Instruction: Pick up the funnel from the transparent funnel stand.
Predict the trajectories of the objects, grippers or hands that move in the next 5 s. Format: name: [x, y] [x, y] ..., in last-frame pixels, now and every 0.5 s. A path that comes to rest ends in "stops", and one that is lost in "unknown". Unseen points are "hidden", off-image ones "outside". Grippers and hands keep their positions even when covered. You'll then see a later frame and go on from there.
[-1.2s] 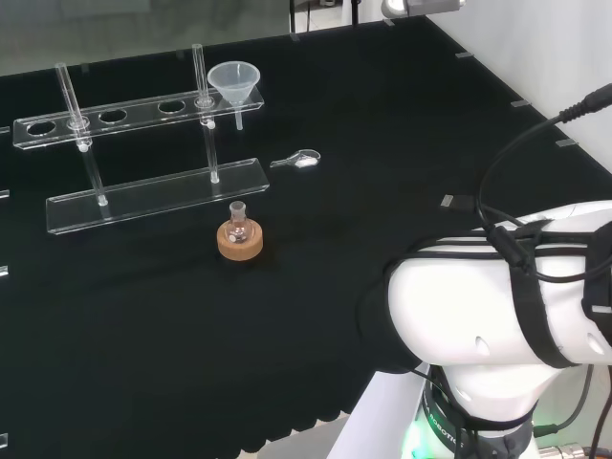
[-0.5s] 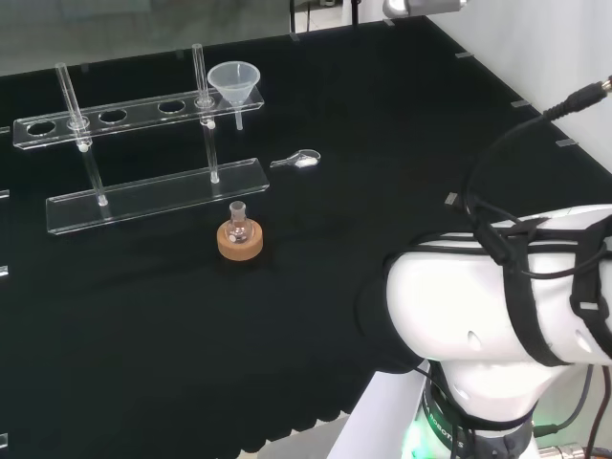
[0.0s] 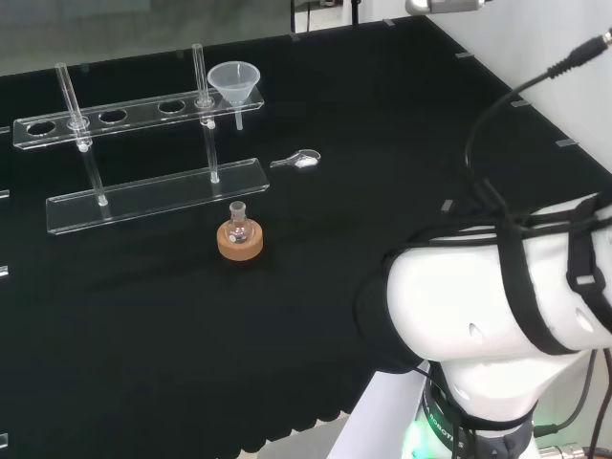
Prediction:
robot's hand: outside outside outside outside [229, 19] [218, 43] [212, 58] [217, 69] [210, 72] [220, 77] [214, 78]

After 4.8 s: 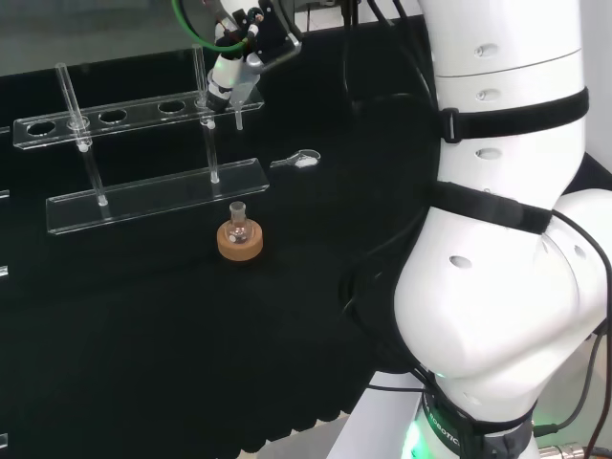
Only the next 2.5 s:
translucent plastic funnel: [234, 87] [236, 87] [237, 89] [239, 90] [246, 74] [256, 46]
robot's hand: [220, 79] [214, 82] [217, 81] [221, 82] [242, 89] [242, 45]

